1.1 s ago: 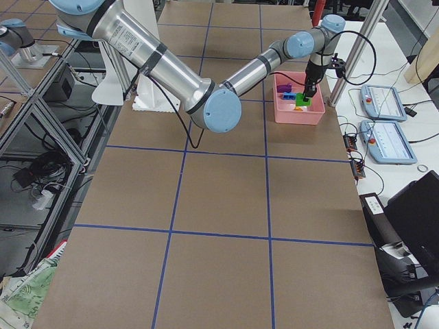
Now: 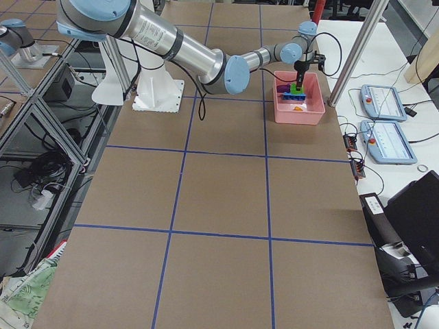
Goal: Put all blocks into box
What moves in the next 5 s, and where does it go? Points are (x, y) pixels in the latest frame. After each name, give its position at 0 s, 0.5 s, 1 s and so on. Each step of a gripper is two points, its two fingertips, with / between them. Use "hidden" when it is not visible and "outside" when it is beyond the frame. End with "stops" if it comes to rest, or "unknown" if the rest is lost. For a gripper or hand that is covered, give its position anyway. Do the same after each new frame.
green block: (296, 90) (293, 97) stops
robot's right gripper: (299, 86)/(298, 91) (296, 79)/(295, 90) (303, 78)/(302, 89) (311, 90)/(313, 102) (317, 121)/(321, 137) (289, 158)/(295, 177) (239, 186)/(240, 208) (220, 198)/(220, 221) stops

